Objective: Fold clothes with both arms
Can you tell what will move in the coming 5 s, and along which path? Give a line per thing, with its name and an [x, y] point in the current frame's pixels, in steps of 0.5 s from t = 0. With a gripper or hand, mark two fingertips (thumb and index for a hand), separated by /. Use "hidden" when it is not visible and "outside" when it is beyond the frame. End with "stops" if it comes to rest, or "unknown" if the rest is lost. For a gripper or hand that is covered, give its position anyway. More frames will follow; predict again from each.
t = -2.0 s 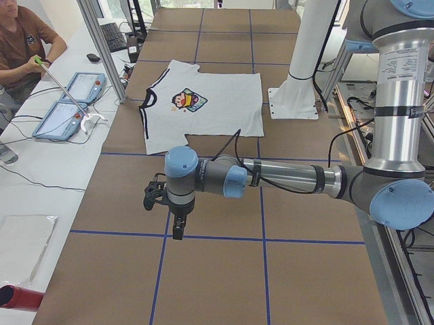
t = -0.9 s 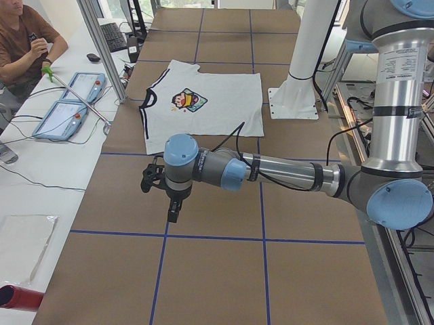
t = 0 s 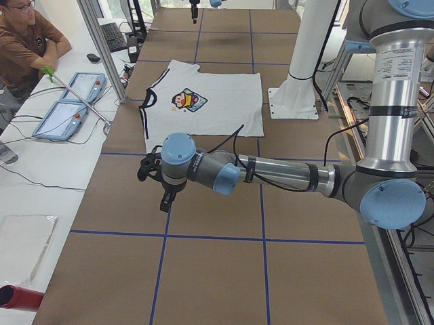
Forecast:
robot's left gripper: [167, 207]/[177, 185] [164, 209]/[174, 187] [162, 207]/[173, 185] [160, 204]/[171, 183] [160, 204]/[171, 183] [160, 204]/[171, 183] [159, 204]/[170, 183] [158, 203]/[169, 182] [158, 202]/[169, 182] [158, 201]/[169, 180] [158, 200]/[168, 178]
robot's right gripper: [196, 24]/[194, 19] [183, 43]/[181, 37] [177, 59]/[177, 53] [175, 63]/[175, 57] [173, 63]/[173, 59] stops

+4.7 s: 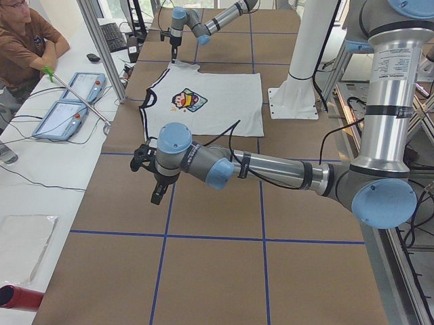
hand on the left: [50, 42]/[54, 42] [50, 42]/[54, 42] [50, 42]/[54, 42] [50, 42]/[54, 42] [50, 42]/[54, 42] [50, 42]/[54, 42] [50, 42]/[54, 42] [49, 40]/[54, 39] [48, 36]/[53, 34] [70, 48]/[77, 49] [83, 56]/[90, 58]
robot's left gripper: [158, 200]/[168, 179] [158, 200]/[168, 178] [158, 200]/[168, 178] [158, 200]/[168, 179] [158, 201]/[168, 180] [158, 202]/[168, 180] [158, 201]/[168, 180] [158, 201]/[168, 180] [156, 195]/[164, 173] [158, 169]/[163, 150] [155, 156]/[158, 139]
robot's right gripper: [174, 63]/[173, 62] [175, 63]/[175, 62] [175, 62]/[175, 62] [172, 62]/[172, 62] [175, 75]/[175, 75] [173, 82]/[174, 82] [170, 84]/[170, 84] [169, 86]/[170, 82] [171, 79]/[172, 72] [173, 61]/[174, 54] [177, 48]/[178, 41]

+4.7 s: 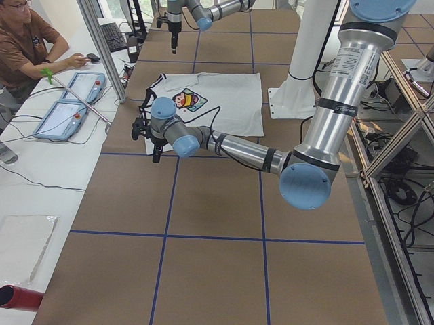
robot's left gripper: [157, 161]/[161, 143] [155, 154]/[157, 138] [149, 157]/[151, 143] [148, 157]/[151, 145] [149, 157]/[152, 147] [148, 156]/[151, 148] [148, 155]/[150, 149] [149, 153]/[149, 150] [149, 150]/[149, 149] [151, 139]/[151, 139] [163, 123]/[163, 123]
robot's right gripper: [175, 54]/[176, 47] [178, 46]/[179, 39] stops

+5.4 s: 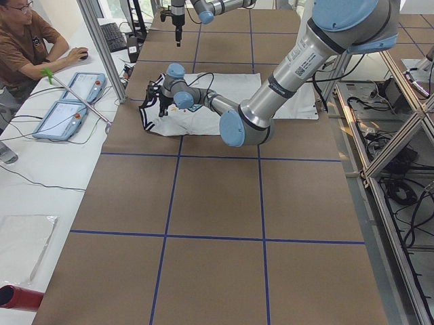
robot's left gripper: [161, 117]/[161, 116] [155, 114]/[155, 114] [152, 113]/[152, 112] [153, 113]/[153, 112] [155, 111]/[154, 106] [169, 116]/[168, 102] [188, 114]/[188, 100] [199, 121]/[198, 108] [196, 125]/[195, 112] [189, 130]/[189, 116] [185, 132]/[185, 118]

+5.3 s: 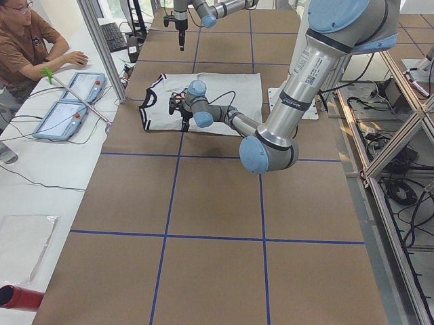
hand on the left: [79, 56]/[87, 58] [79, 55]/[87, 56] [78, 54]/[86, 55] [77, 54]/[86, 54] [78, 54]/[86, 55] [79, 54]/[88, 55] [80, 54]/[88, 55] [81, 54]/[89, 55] [78, 53]/[86, 54] [76, 52]/[82, 53] [74, 51]/[80, 53]
robot's left gripper: [183, 131]/[183, 118] [185, 124]/[185, 110] [191, 123]/[192, 109] [192, 126]/[192, 112] [188, 128]/[188, 114] [185, 131]/[185, 118] [183, 132]/[184, 119] [185, 128]/[185, 115] [194, 125]/[194, 110] [213, 125]/[211, 110] [224, 122]/[222, 106]
robot's right gripper: [183, 51]/[184, 44] [183, 51]/[184, 44] [183, 51]/[184, 44] [183, 51]/[184, 44] [183, 51]/[184, 44] [183, 51]/[184, 44] [183, 51]/[184, 44] [186, 50]/[187, 43] [198, 52]/[199, 46] [218, 54]/[218, 48] [238, 69]/[239, 64]

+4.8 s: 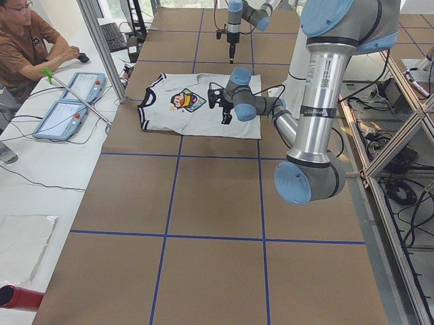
robot's left gripper: [222, 123]/[220, 108] [226, 119]/[224, 103] [226, 117]/[224, 101] [226, 117]/[225, 101] [226, 117]/[224, 102] [226, 118]/[224, 102] [226, 118]/[224, 102] [226, 117]/[224, 102] [227, 118]/[225, 102] [243, 123]/[239, 108] [253, 133]/[248, 119]
robot's right gripper: [231, 64]/[232, 58] [249, 76]/[249, 70] [256, 80]/[258, 74] [258, 80]/[259, 74] [258, 80]/[259, 76] [258, 80]/[260, 76] [259, 80]/[260, 77] [260, 79]/[261, 77] [260, 78]/[260, 78] [258, 78]/[259, 78] [258, 76]/[258, 76]

